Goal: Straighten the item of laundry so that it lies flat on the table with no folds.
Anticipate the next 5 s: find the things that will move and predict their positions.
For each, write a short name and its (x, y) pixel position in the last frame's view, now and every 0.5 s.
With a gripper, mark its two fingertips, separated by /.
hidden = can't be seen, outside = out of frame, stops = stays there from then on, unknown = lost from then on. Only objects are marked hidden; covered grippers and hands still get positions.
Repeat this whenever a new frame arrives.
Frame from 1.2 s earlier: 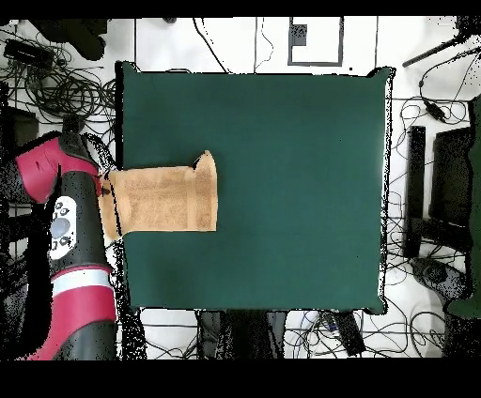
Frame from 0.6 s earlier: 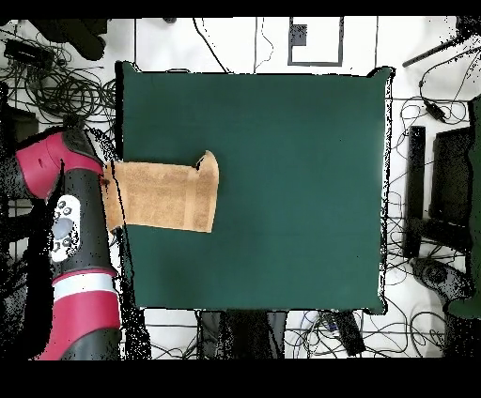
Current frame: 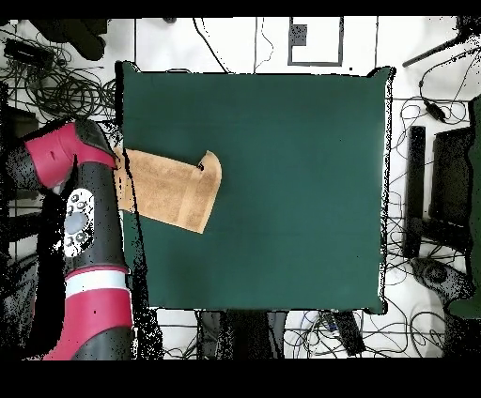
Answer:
tan towel: (163, 187) (168, 184) (171, 184) (173, 188) (166, 197) (158, 203) (156, 204) (157, 205) (158, 206) (154, 211) (149, 215)
gripper: (108, 167)/(108, 167) (118, 160)/(118, 160) (121, 157)/(121, 157) (123, 174)/(123, 174) (109, 197)/(109, 197) (101, 212)/(101, 212) (100, 214)/(100, 214) (105, 212)/(105, 212) (107, 221)/(107, 221) (107, 241)/(107, 241) (100, 253)/(100, 253)

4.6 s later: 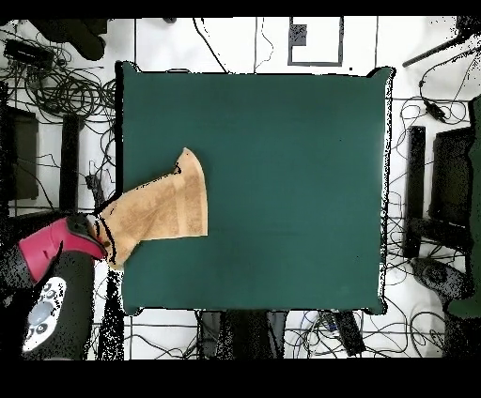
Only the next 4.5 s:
tan towel: (153, 212) (147, 216) (147, 216) (148, 217) (145, 227) (140, 240) (135, 240) (124, 228) (114, 205) (116, 188)
gripper: (105, 244)/(105, 244) (100, 254)/(100, 254) (102, 257)/(102, 257) (102, 253)/(102, 253) (100, 267)/(100, 267) (91, 278)/(91, 278) (92, 271)/(92, 271) (89, 254)/(89, 254) (82, 230)/(82, 230) (73, 212)/(73, 212)

